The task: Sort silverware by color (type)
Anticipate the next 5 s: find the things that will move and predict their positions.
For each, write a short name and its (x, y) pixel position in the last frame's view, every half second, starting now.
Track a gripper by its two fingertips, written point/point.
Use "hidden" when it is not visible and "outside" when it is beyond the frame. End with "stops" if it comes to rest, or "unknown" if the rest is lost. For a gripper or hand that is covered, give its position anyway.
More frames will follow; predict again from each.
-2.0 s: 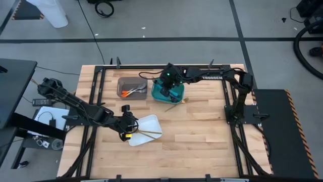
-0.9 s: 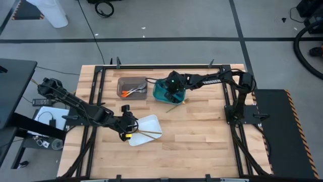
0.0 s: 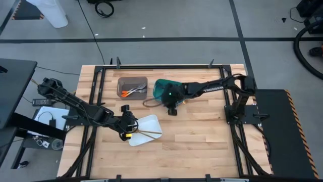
gold fork: (179, 105) hidden hidden hidden hidden hidden hidden hidden hidden (173, 108) (170, 111)
robot's left gripper: (138, 120)/(138, 126) (138, 120)/(138, 126) (138, 120)/(138, 126) (138, 120)/(138, 126) (138, 120)/(138, 126) (139, 120)/(139, 126) (138, 121)/(139, 126) (138, 121)/(138, 127) (139, 120)/(139, 126) (137, 118)/(137, 124) (130, 118)/(130, 123)
robot's right gripper: (163, 105)/(163, 102) (174, 113)/(173, 109) (180, 108)/(179, 104) (179, 102)/(179, 99) (178, 107)/(178, 103) (176, 109)/(175, 104) (181, 108)/(179, 104) (181, 110)/(181, 109) (180, 112)/(180, 112) (177, 111)/(177, 111) (169, 111)/(169, 111)

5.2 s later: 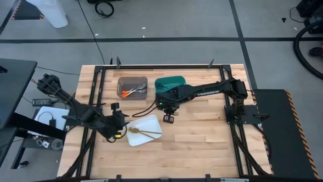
gold fork: (168, 113) (159, 117) (150, 122) (142, 125) (141, 126) (140, 127) (141, 126) (142, 125) (142, 125) (140, 126) hidden
robot's left gripper: (129, 117)/(130, 122) (131, 117)/(132, 123) (136, 117)/(136, 123) (141, 123)/(140, 129) (144, 122)/(143, 129) (143, 128)/(143, 129) (145, 125)/(144, 128) (145, 124)/(144, 132) (145, 125)/(145, 128) (145, 125)/(145, 126) (144, 123)/(144, 124)
robot's right gripper: (166, 112)/(166, 112) (157, 116)/(157, 116) (146, 124)/(146, 124) (143, 127)/(143, 127) (143, 128)/(143, 128) (144, 129)/(144, 129) (143, 128)/(143, 128) (143, 126)/(143, 126) (143, 126)/(143, 126) (144, 126)/(143, 125) (149, 121)/(147, 119)

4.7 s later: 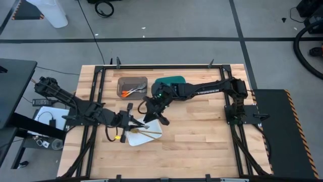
robot's left gripper: (145, 125)/(145, 126) (144, 122)/(144, 123) (144, 123)/(144, 124) (142, 124)/(142, 125) (141, 125)/(141, 126) (144, 124)/(144, 129) (144, 127)/(143, 133) (141, 124)/(140, 130) (137, 117)/(137, 123) (134, 113)/(134, 118) (130, 106)/(130, 111)
robot's right gripper: (145, 123)/(144, 122) (152, 118)/(151, 116) (165, 111)/(165, 109) (173, 109)/(174, 107) (177, 108)/(178, 105) (181, 106)/(182, 104) (180, 108)/(181, 106) (185, 104)/(186, 102) (192, 100)/(193, 98) (196, 98)/(197, 96) (202, 93)/(202, 91)

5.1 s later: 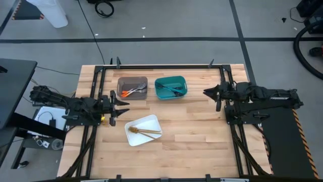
robot's left gripper: (130, 104)/(130, 109) (128, 103)/(128, 108) (126, 103)/(127, 107) (126, 106)/(127, 111) (129, 115)/(128, 119) (134, 125)/(133, 130) (145, 136)/(143, 141) (150, 135)/(148, 141) (150, 130)/(148, 139) (150, 129)/(147, 138) (150, 132)/(149, 134)

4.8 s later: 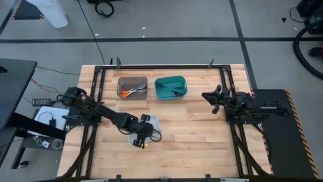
robot's left gripper: (150, 130)/(148, 136) (150, 133)/(150, 134) (148, 131)/(148, 132) (148, 129)/(149, 133) (147, 125)/(146, 133) (142, 122)/(142, 130) (137, 118)/(136, 125) (130, 116)/(129, 122) (126, 120)/(123, 126) (123, 123)/(121, 129) (123, 123)/(121, 129)

